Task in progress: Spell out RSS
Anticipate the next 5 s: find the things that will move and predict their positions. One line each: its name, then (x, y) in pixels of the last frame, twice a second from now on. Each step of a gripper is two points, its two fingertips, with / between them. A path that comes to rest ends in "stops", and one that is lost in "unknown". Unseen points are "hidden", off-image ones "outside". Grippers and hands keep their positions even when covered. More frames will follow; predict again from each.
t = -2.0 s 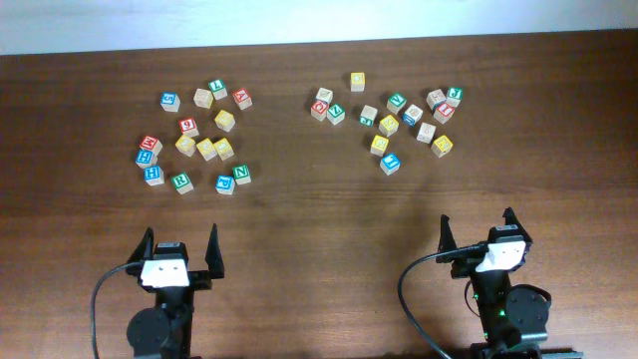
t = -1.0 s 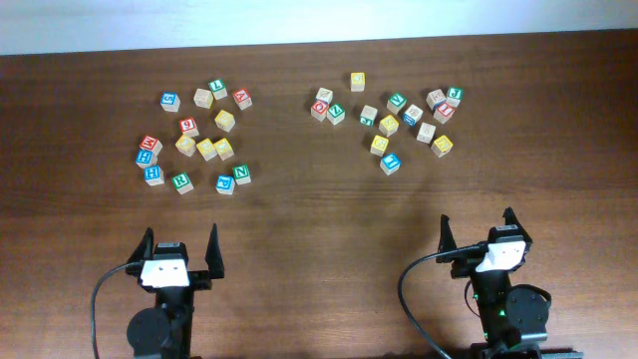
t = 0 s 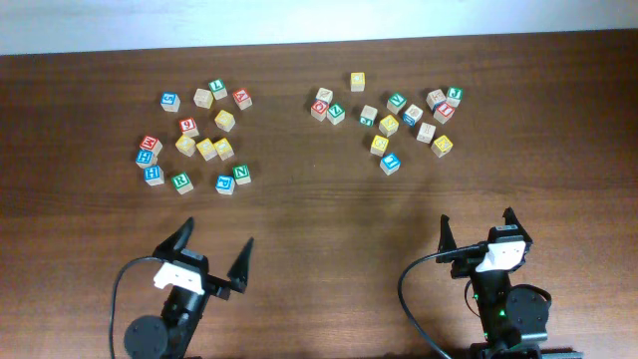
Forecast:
green R letter block: (181, 182) (181, 182) (181, 182) (181, 182) (181, 182) (181, 182) (181, 182) (181, 182) (173, 157) (233, 153) (275, 181)
robot's left gripper: (193, 219)/(244, 236) (154, 209)/(222, 232) (152, 154)/(212, 163) (145, 191)/(192, 168) (156, 204)/(192, 183) (168, 191)/(197, 176) (173, 188)/(192, 179) (177, 186)/(187, 181) (168, 160)/(177, 156) (250, 147)/(260, 144) (293, 184)/(302, 183)

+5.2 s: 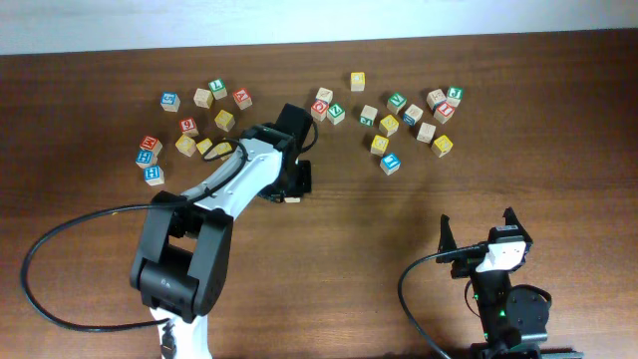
green R letter block: (292, 192) (297, 183) (310, 191) stops
robot's left gripper: (288, 191)/(297, 190) (292, 183)/(302, 182) (304, 190)/(316, 190) (300, 192)/(316, 191) (294, 173)/(325, 171) (180, 137)/(215, 117) (140, 130)/(175, 113) (146, 122)/(180, 106) (186, 126)/(217, 111) (213, 137)/(238, 125) (201, 129)/(227, 115)

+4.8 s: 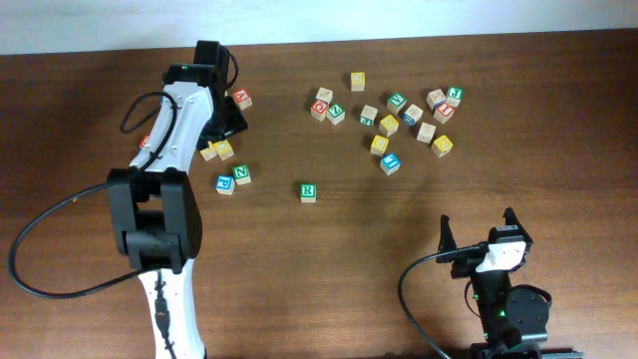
robot's left gripper: (209, 143)/(235, 130) (182, 108)/(213, 96) (204, 125)/(227, 118) (213, 135)/(221, 133) (186, 141)/(202, 135) (167, 147)/(192, 135) (161, 149)/(191, 131) (182, 147)/(214, 127) (182, 149)/(217, 136) (188, 158)/(215, 148) (188, 139)/(218, 126)

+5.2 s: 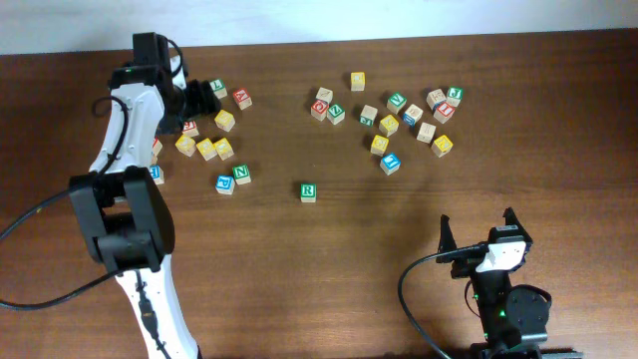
robot's left gripper: (187, 118)/(218, 105) (218, 103)/(249, 105) (199, 113)/(235, 121) (211, 119)/(241, 127) (214, 117)/(239, 124) (217, 120)/(236, 125) (219, 121)/(234, 125) (220, 124)/(233, 127) (214, 120)/(241, 126) (220, 118)/(234, 121) (220, 118)/(231, 120)

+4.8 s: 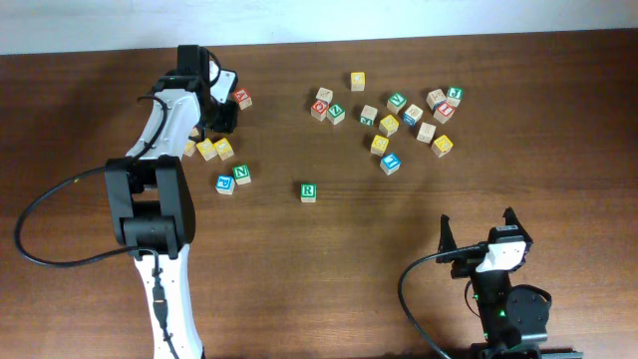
yellow S letter block: hidden (227, 121) hidden hidden hidden hidden hidden (310, 151) (334, 167) (340, 176) (336, 180)
robot's left gripper: (221, 120)/(233, 122) (211, 102)/(236, 107) (213, 119)/(238, 124) (217, 124)/(239, 128) (220, 120)/(236, 124) (223, 122)/(232, 124) (227, 109)/(237, 111) (295, 137)/(303, 140) (331, 160)/(336, 164) (338, 174)/(343, 179) (334, 181)/(338, 186)

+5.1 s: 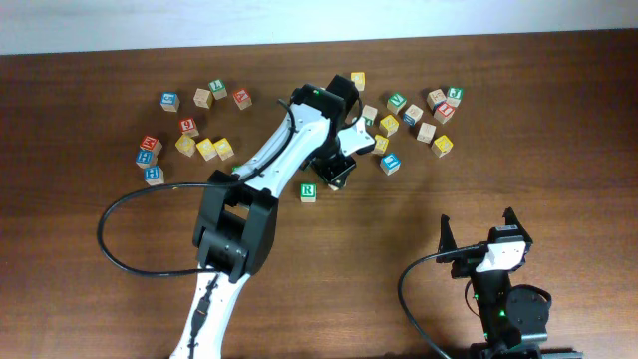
robot's left gripper: (335, 176)/(340, 181) (334, 177)/(339, 184) (332, 179)/(337, 187) (337, 186)/(341, 193) (327, 183)/(334, 199) (332, 162)/(340, 182) (337, 130)/(364, 164) (306, 150)/(345, 145) (323, 165)/(345, 159) (323, 177)/(342, 170) (323, 180)/(341, 173)

